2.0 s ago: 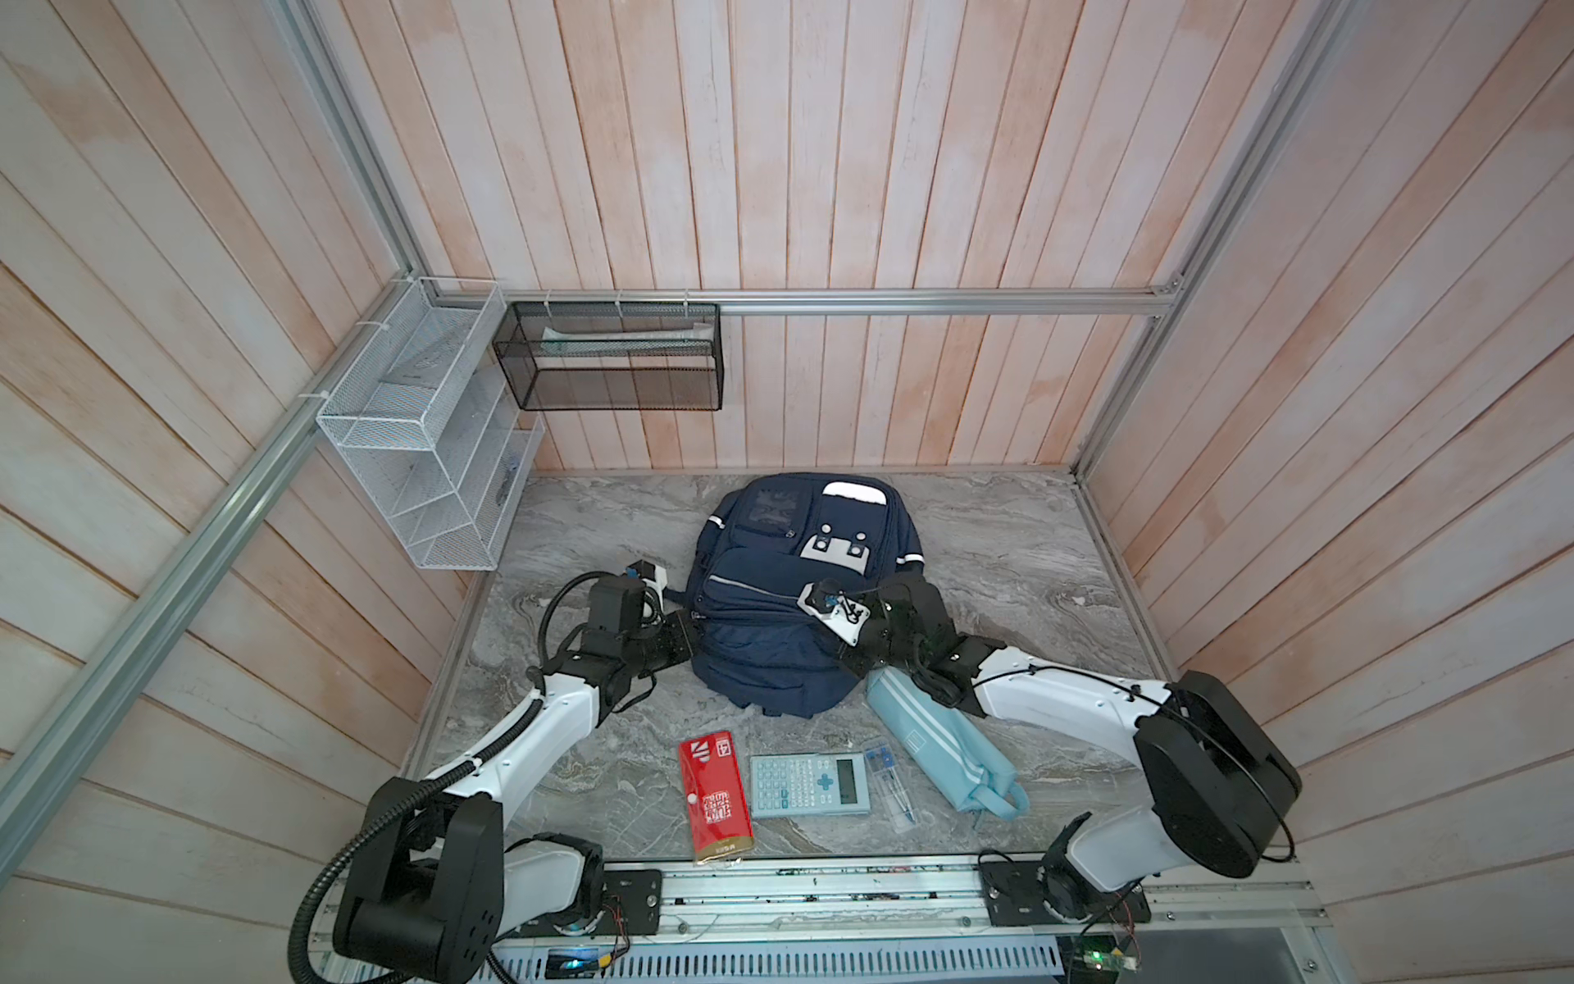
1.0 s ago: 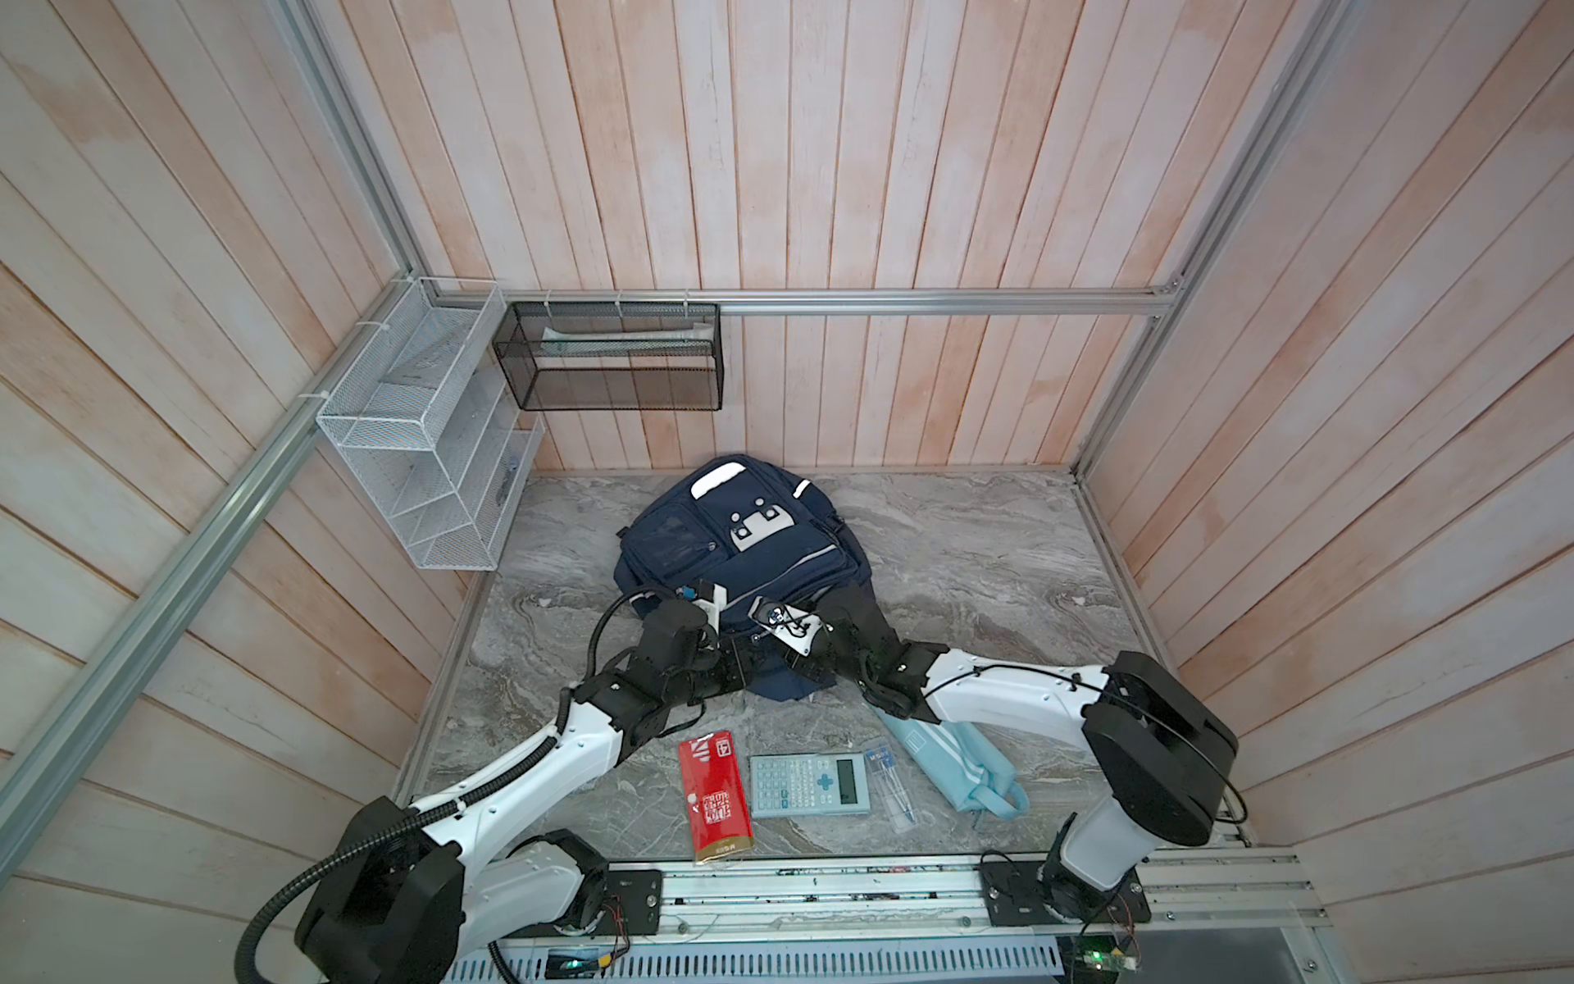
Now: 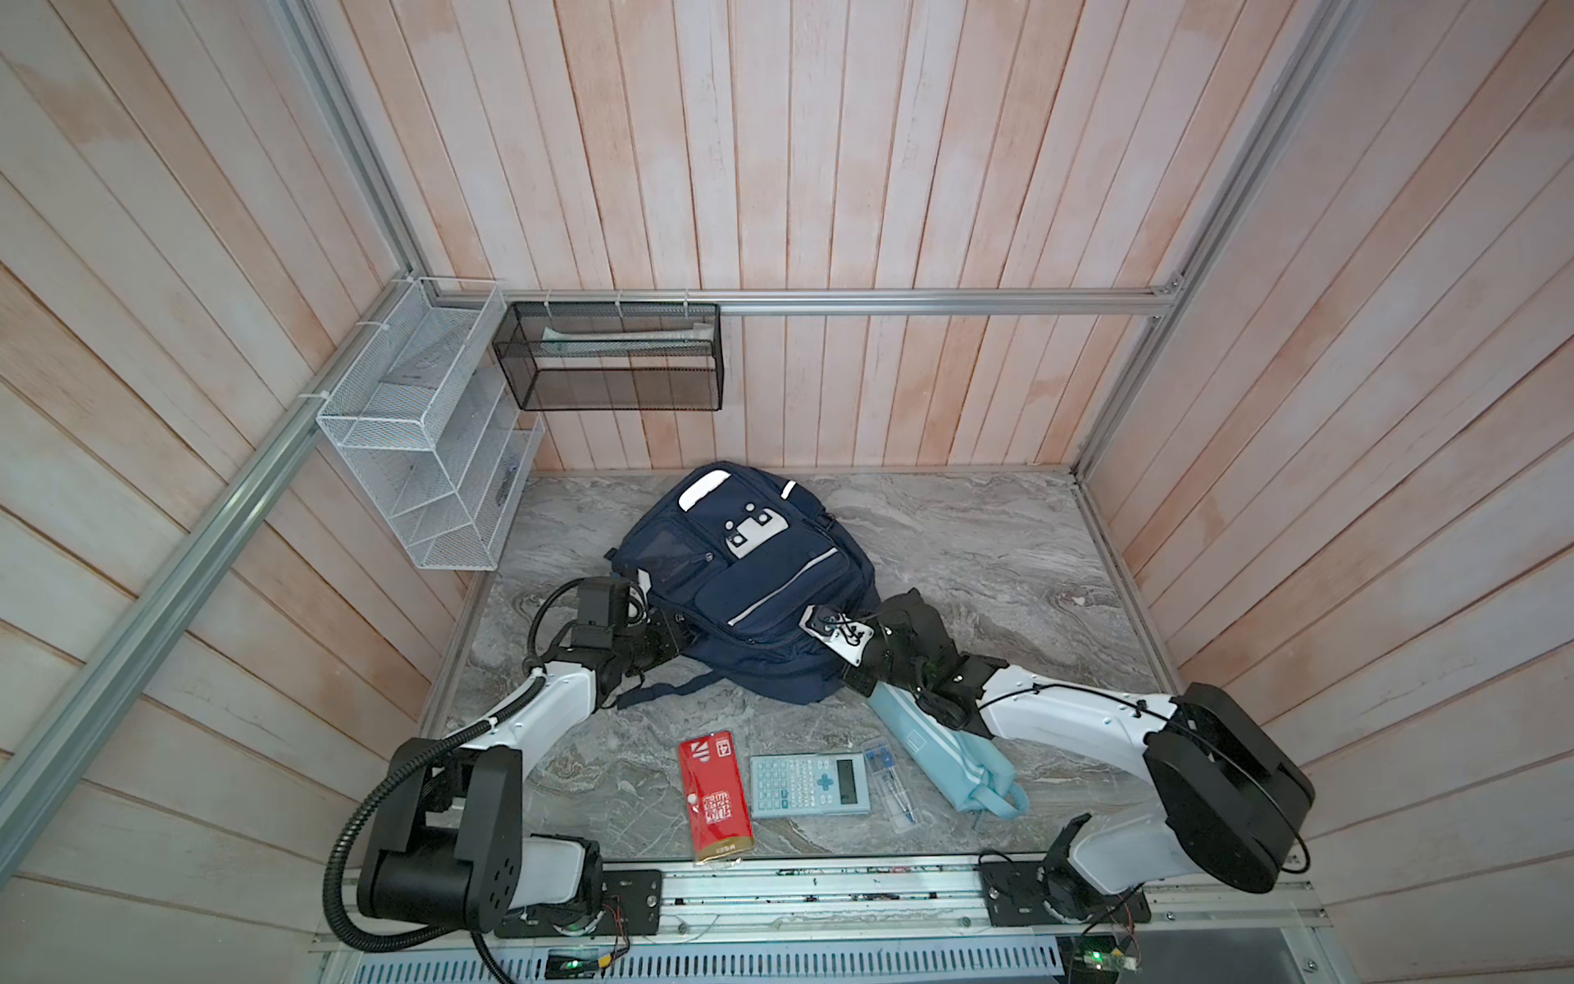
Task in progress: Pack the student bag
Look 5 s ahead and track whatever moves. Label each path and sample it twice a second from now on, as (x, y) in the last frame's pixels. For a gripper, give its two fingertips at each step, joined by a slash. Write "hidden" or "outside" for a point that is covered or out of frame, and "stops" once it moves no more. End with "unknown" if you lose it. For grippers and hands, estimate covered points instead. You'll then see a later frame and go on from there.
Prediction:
light blue pencil case: (947, 745) (945, 744) (944, 743) (938, 741) (947, 717) (905, 677) (850, 635) (797, 605) hidden hidden hidden
robot's left gripper: (682, 633)/(685, 631) (669, 613)/(721, 603) (779, 605)/(827, 626) (800, 602)/(800, 602) (789, 586)/(824, 605) (809, 614)/(809, 614) (779, 555)/(780, 555) (778, 532)/(779, 532) (772, 543)/(773, 543) (774, 555)/(774, 555) (771, 568)/(771, 568)
robot's right gripper: (822, 637)/(822, 637) (863, 624)/(907, 603) (921, 682)/(973, 691) (919, 711)/(956, 717) (948, 691)/(948, 691) (944, 684)/(945, 685) (892, 613)/(892, 613) (765, 553)/(765, 553) (737, 545)/(751, 557) (806, 573)/(835, 582) (864, 705)/(910, 700)

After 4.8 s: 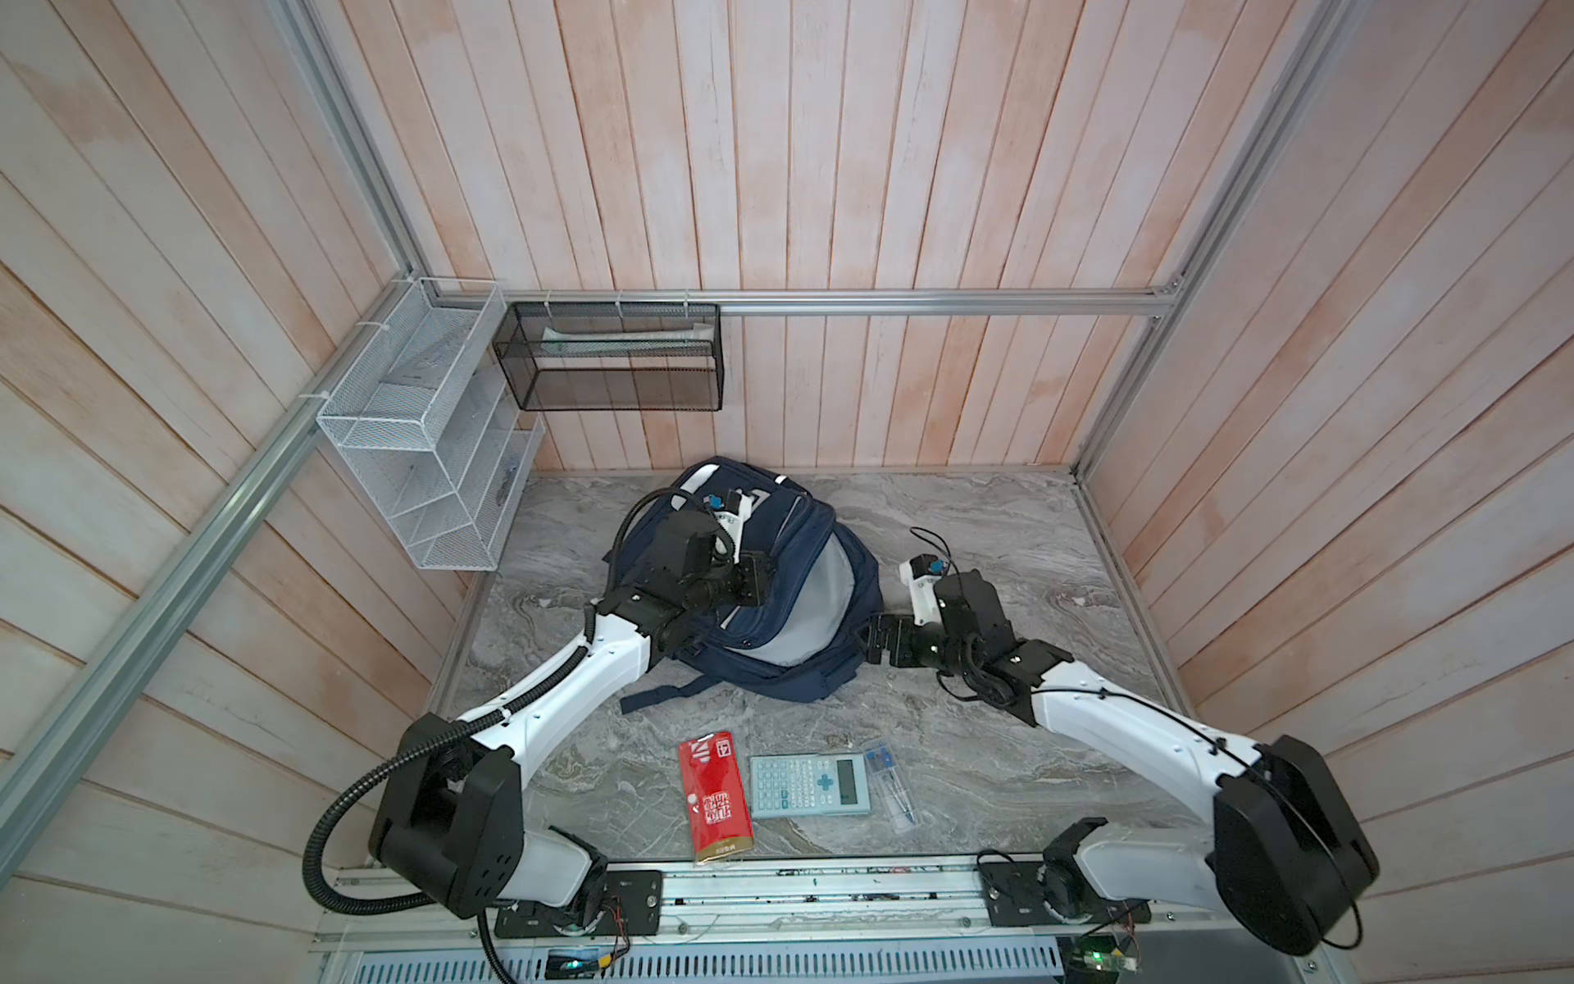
robot's left gripper: (774, 564)/(775, 564) (769, 573)/(770, 573) (767, 571)/(767, 571) (767, 571)/(767, 571) (768, 572)/(768, 572) (762, 561)/(763, 561) (769, 563)/(769, 563) (770, 571)/(773, 570) (699, 617)/(747, 604) (682, 754)/(712, 745) (695, 784)/(704, 780)
robot's right gripper: (850, 630)/(896, 630) (866, 791)/(902, 780) (870, 786)/(894, 784) (881, 783)/(920, 781) (893, 718)/(916, 718) (776, 556)/(796, 556) (787, 593)/(822, 591) (751, 735)/(793, 709) (728, 759)/(759, 741) stops

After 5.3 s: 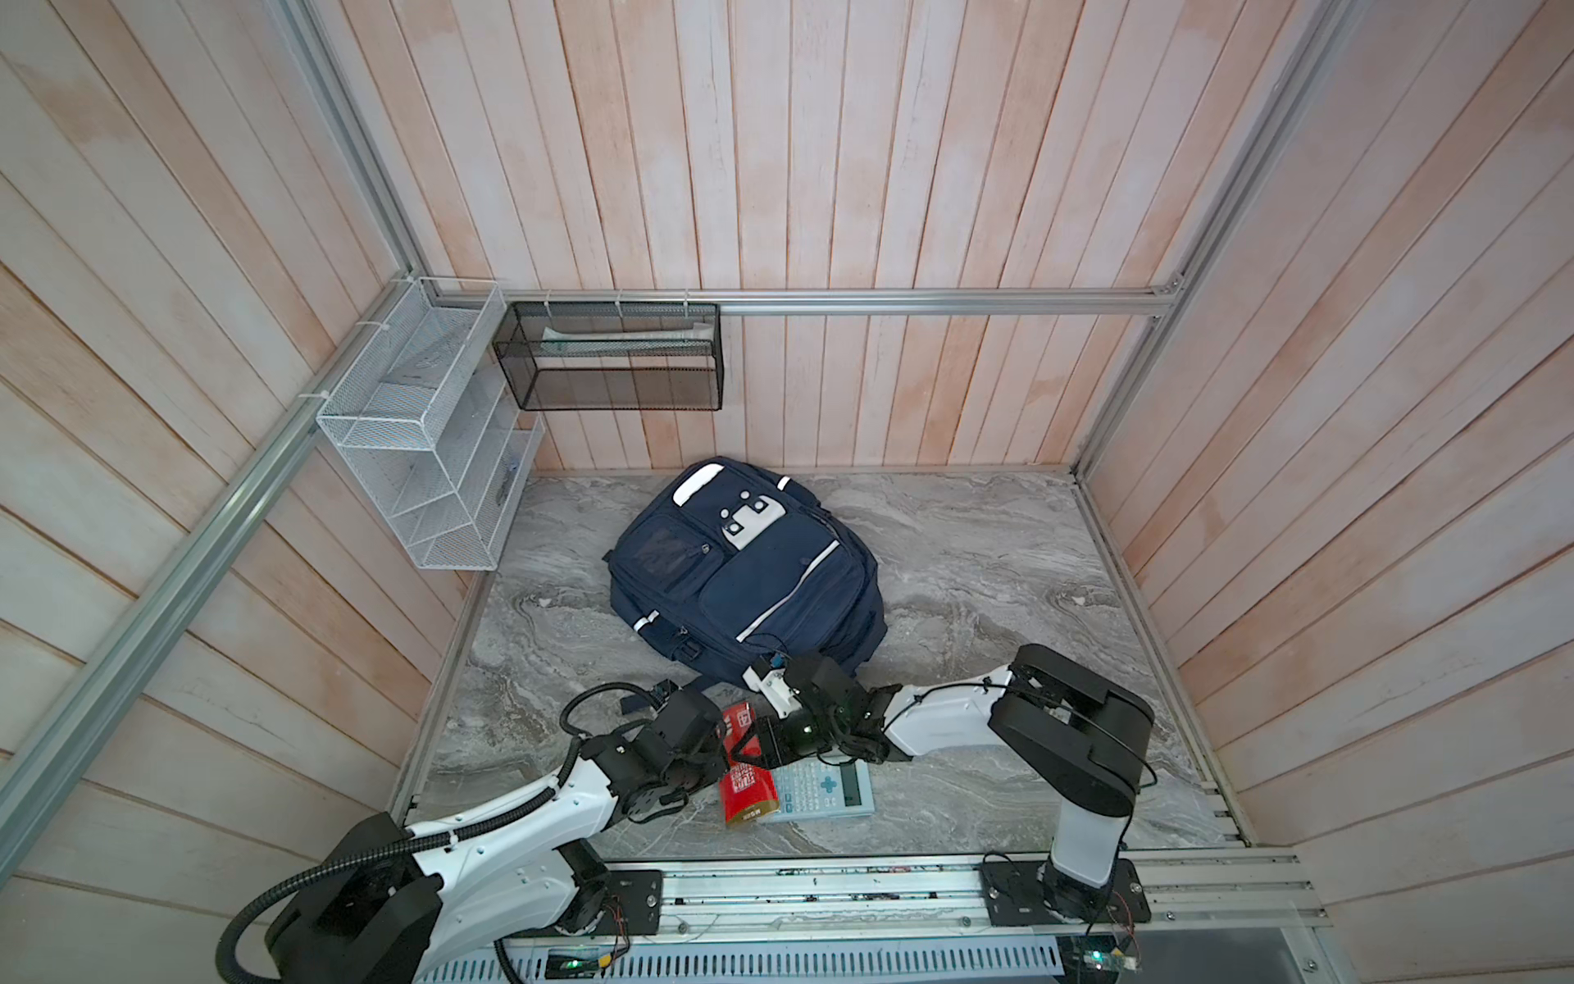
navy blue backpack: (748, 578) (748, 578) (748, 578) (748, 578) (750, 580) (754, 582) (750, 581) (748, 578) (748, 578) (750, 578) (781, 586)
red packet: (743, 763) (785, 721) (875, 662) (950, 626) (866, 602) (787, 573) hidden hidden hidden hidden hidden
robot's left gripper: (712, 765)/(720, 761) (688, 715)/(732, 699) (738, 608)/(787, 618) (796, 595)/(817, 607) (777, 543)/(778, 543) (783, 545)/(784, 545) (802, 572)/(803, 572) (760, 583)/(804, 579) (667, 598)/(696, 580) (671, 600)/(678, 592) (717, 623)/(717, 622)
robot's right gripper: (733, 755)/(747, 751) (763, 705)/(765, 705) (912, 639)/(914, 640) (952, 618)/(954, 620) (871, 578)/(872, 579) (767, 543)/(775, 549) (816, 571)/(835, 580) (858, 634)/(889, 637) (740, 696)/(772, 686) (737, 683)/(768, 676) (790, 691)/(819, 686)

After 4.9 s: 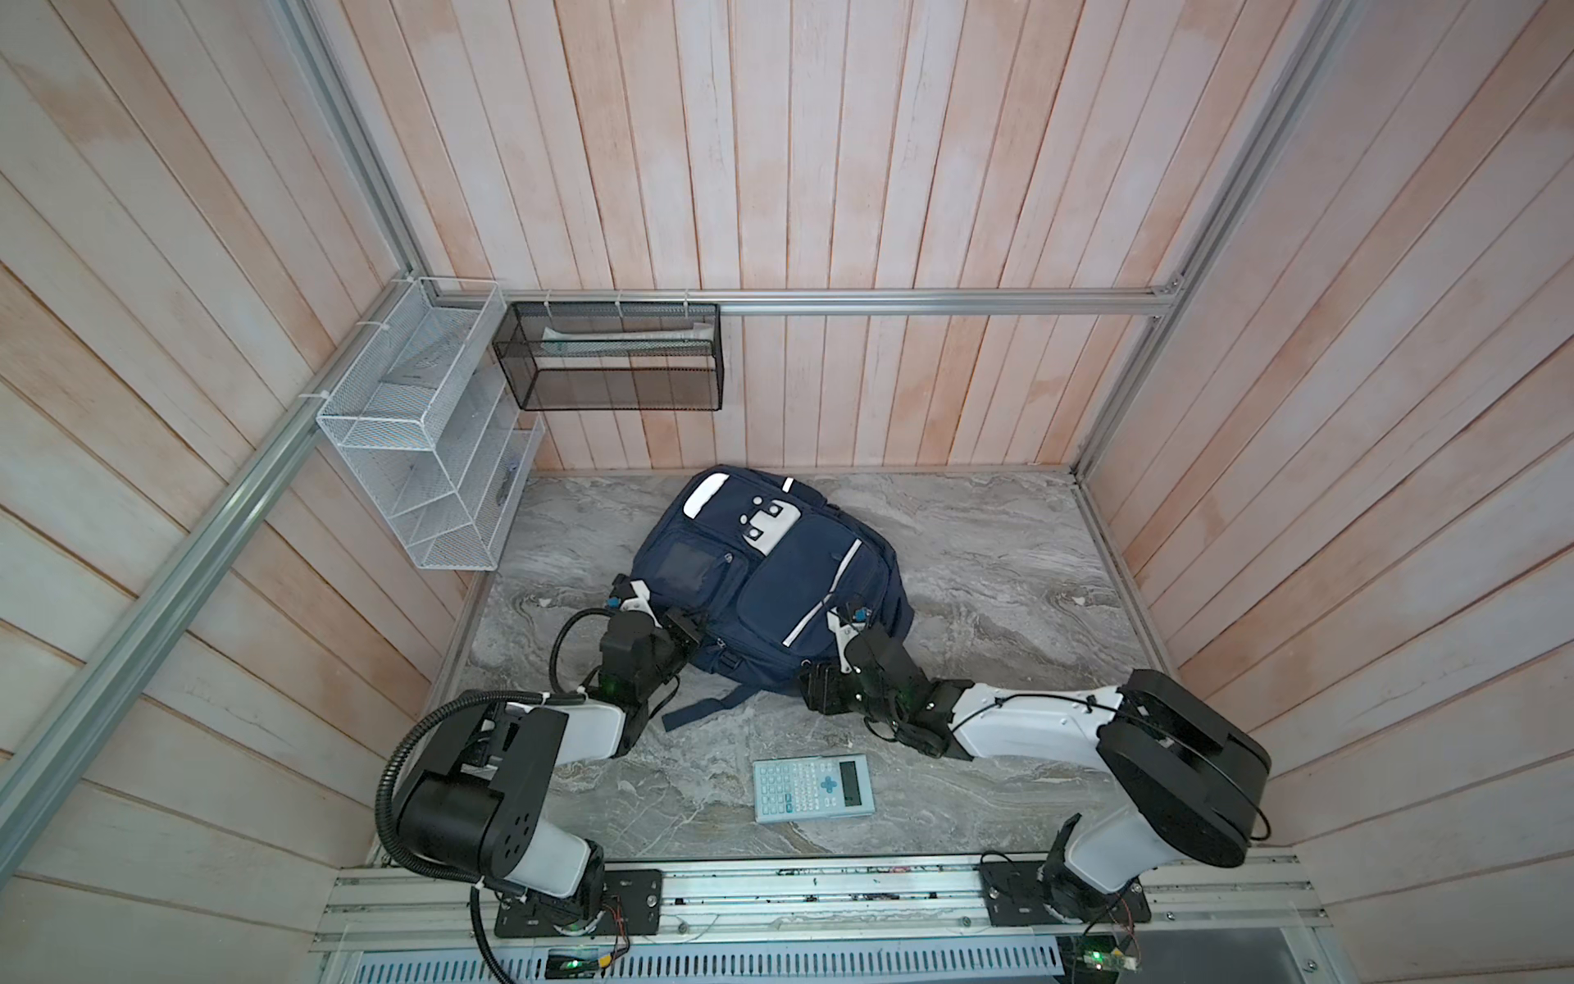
navy blue backpack: (772, 583) (814, 600) (809, 590) stops
robot's left gripper: (706, 613)/(707, 612) (753, 634)/(754, 633) (757, 627)/(757, 626) (750, 623)/(750, 622) (748, 627)/(748, 626) (750, 625)/(750, 624) (748, 622)/(748, 621) (754, 627)/(754, 626) (739, 609)/(739, 608) (703, 578)/(724, 551) (760, 645)/(772, 633)
robot's right gripper: (793, 675)/(822, 672) (776, 694)/(807, 687) (766, 657)/(790, 652) (798, 653)/(798, 652) (806, 670)/(817, 665) (768, 650)/(786, 639) (780, 645)/(781, 644) (826, 669)/(828, 669) (897, 656)/(898, 655) (816, 669)/(817, 669) (771, 676)/(772, 675)

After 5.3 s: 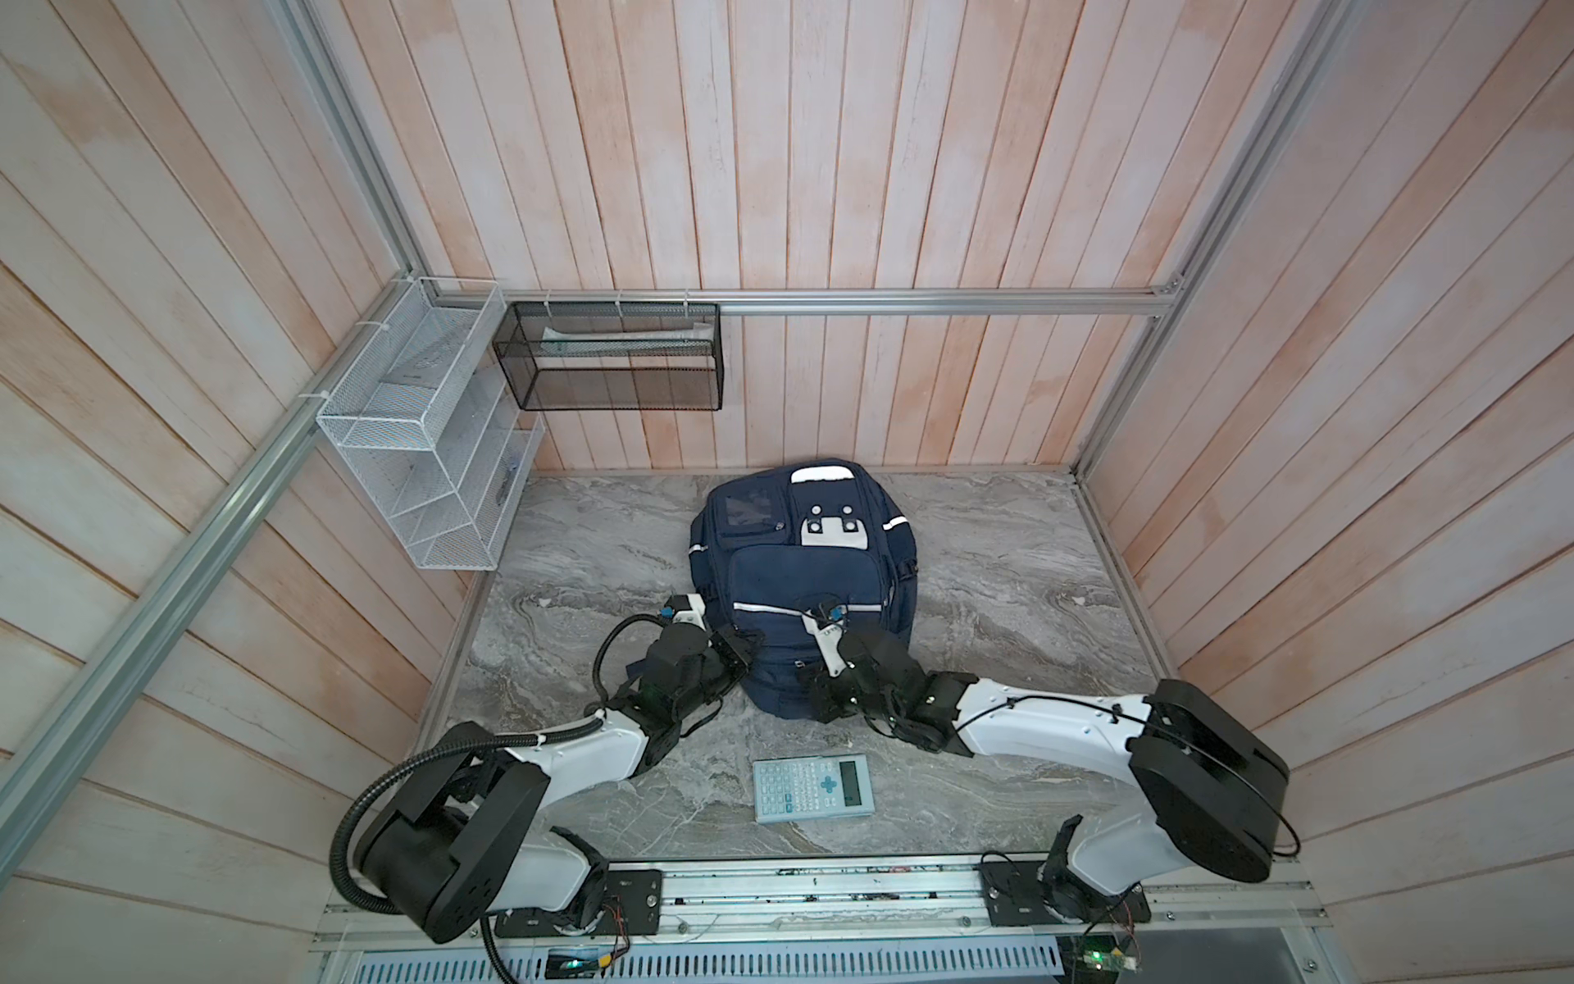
navy blue backpack: (802, 585) (795, 584) (799, 586) (806, 588) (804, 594) (815, 600) (830, 603) stops
robot's left gripper: (758, 635)/(759, 634) (723, 630)/(724, 629) (684, 589)/(700, 572) (743, 640)/(750, 632) (733, 635)/(733, 635) (736, 638)/(737, 637) (698, 600)/(715, 588) (721, 620)/(765, 612) (721, 649)/(762, 639) (729, 651)/(768, 641) (741, 646)/(785, 646)
robot's right gripper: (800, 674)/(801, 674) (861, 646)/(862, 646) (788, 677)/(789, 677) (752, 680)/(753, 679) (828, 666)/(830, 666) (865, 648)/(866, 648) (881, 670)/(910, 662) (842, 610)/(886, 576) (815, 646)/(834, 596) (822, 654)/(836, 611) (815, 631)/(816, 630)

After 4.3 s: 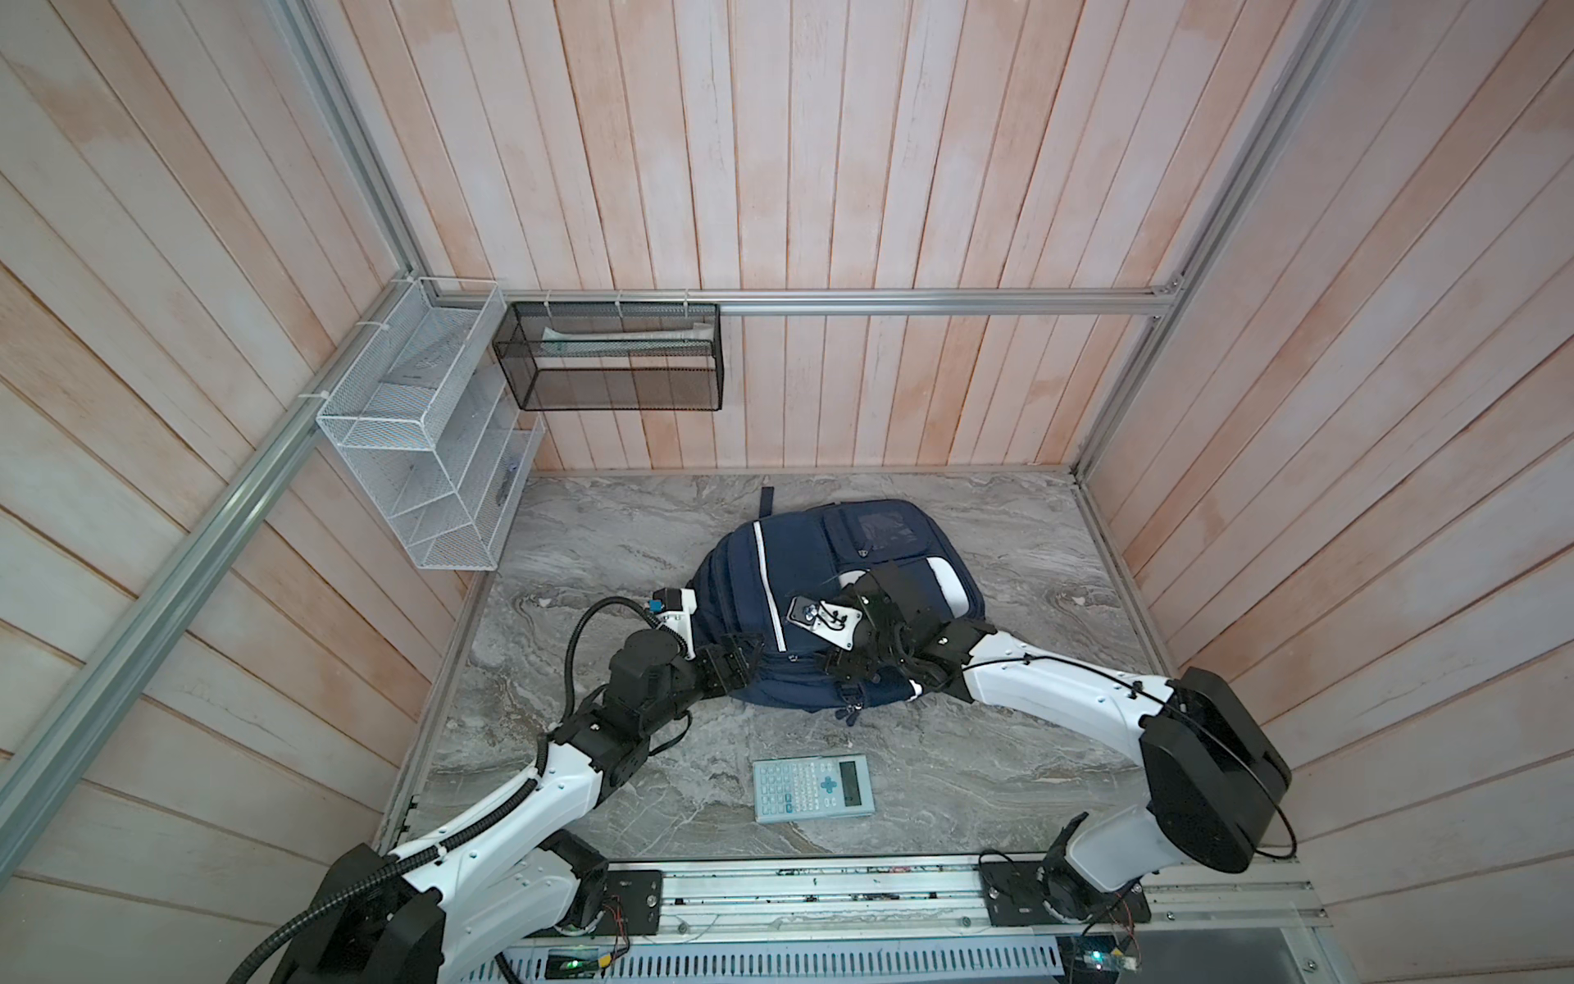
navy blue backpack: (834, 603) (837, 602) (839, 601) (842, 600) (842, 601) (837, 605) (831, 610) (831, 610) (851, 605) (871, 600) (871, 600)
robot's left gripper: (723, 648)/(763, 638) (739, 647)/(782, 645) (766, 641)/(807, 646) (779, 644)/(822, 646) (799, 645)/(819, 643) (783, 631)/(783, 631) (771, 627)/(771, 627) (758, 622)/(759, 622) (704, 589)/(704, 589) (734, 614)/(765, 618) (767, 608)/(789, 620)
robot's right gripper: (815, 654)/(831, 604) (813, 641)/(817, 627) (816, 630)/(817, 628) (820, 631)/(821, 629) (819, 633)/(820, 632) (807, 627)/(807, 626) (805, 625)/(806, 624) (806, 623)/(807, 622) (826, 611)/(827, 610) (839, 619)/(839, 618) (838, 622)/(839, 620)

